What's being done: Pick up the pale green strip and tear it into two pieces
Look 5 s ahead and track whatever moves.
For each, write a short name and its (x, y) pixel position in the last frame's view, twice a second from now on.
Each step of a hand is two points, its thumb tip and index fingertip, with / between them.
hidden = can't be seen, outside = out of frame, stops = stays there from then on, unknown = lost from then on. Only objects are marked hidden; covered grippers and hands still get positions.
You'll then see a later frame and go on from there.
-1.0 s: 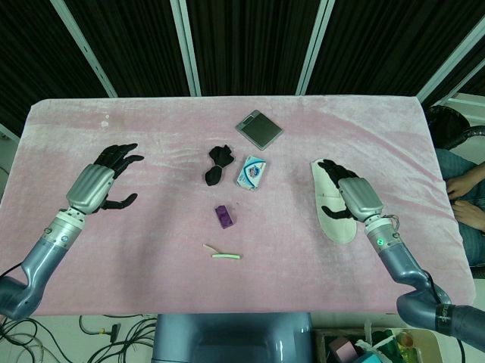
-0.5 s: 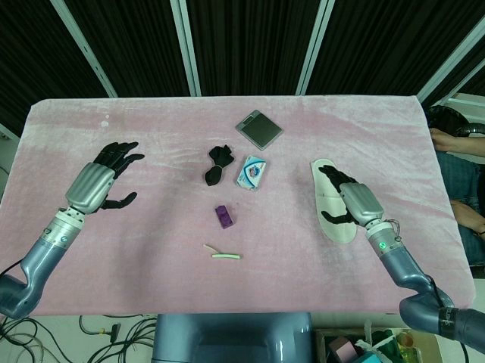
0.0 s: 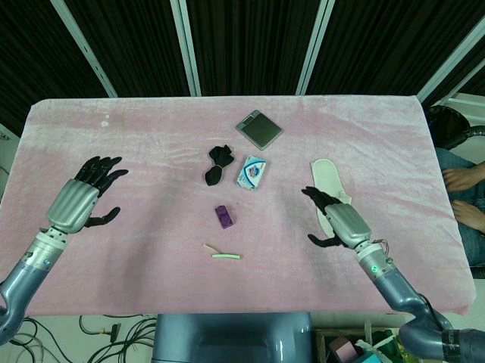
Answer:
long pale green strip: (226, 256) (226, 256) (226, 256) (226, 256) (226, 256) (226, 256) (226, 256) (227, 253) (236, 240) (247, 228) (227, 228)
short pale green strip: (211, 249) (211, 249) (211, 249) (211, 249) (211, 249) (211, 249) (212, 248) (218, 243) (227, 233) (229, 219) (208, 222)
left robot hand: (119, 208)/(127, 171) (99, 230)/(108, 194) (96, 231)/(104, 195) (93, 232)/(101, 196) (92, 233)/(99, 198) (91, 233)/(99, 197) (89, 232)/(97, 196) (90, 231)/(97, 195) (95, 230)/(103, 194) (136, 215)/(149, 185) (177, 214)/(189, 192)
right robot hand: (308, 235)/(302, 191) (277, 270)/(268, 225) (256, 274)/(247, 236) (242, 274)/(234, 244) (235, 268)/(231, 246) (233, 261)/(231, 248) (233, 261)/(233, 253) (235, 256)/(235, 251) (244, 243)/(245, 238) (255, 229)/(255, 225) (236, 228)/(236, 224)

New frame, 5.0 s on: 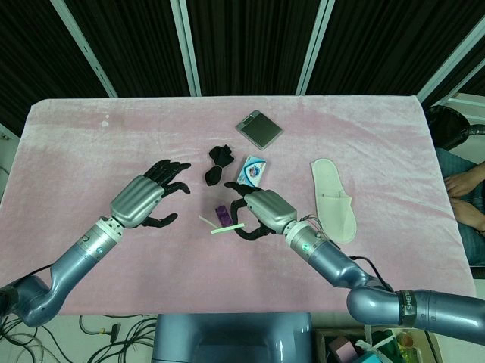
long pale green strip: (227, 228) (215, 228) (217, 226) (217, 227) (217, 229) (219, 228) (229, 225) (247, 226) (260, 238) (264, 245) (264, 242)
short pale green strip: (208, 222) (198, 221) (202, 221) (201, 222) (201, 222) (202, 221) (191, 222) (170, 229) (165, 238) (162, 244) (162, 244)
left robot hand: (177, 214)/(189, 192) (186, 218)/(196, 202) (186, 221)/(195, 206) (190, 221)/(196, 212) (192, 219)/(195, 215) (193, 218)/(195, 215) (182, 217)/(184, 214) (163, 222)/(165, 219) (158, 232)/(162, 225) (149, 237)/(157, 219) (111, 234)/(117, 196)
right robot hand: (236, 228)/(236, 224) (224, 228)/(223, 223) (226, 226)/(225, 222) (226, 228)/(225, 223) (226, 229)/(225, 225) (228, 229)/(227, 225) (238, 227)/(238, 223) (256, 228)/(256, 223) (268, 240)/(267, 236) (282, 243)/(282, 233) (333, 222)/(337, 184)

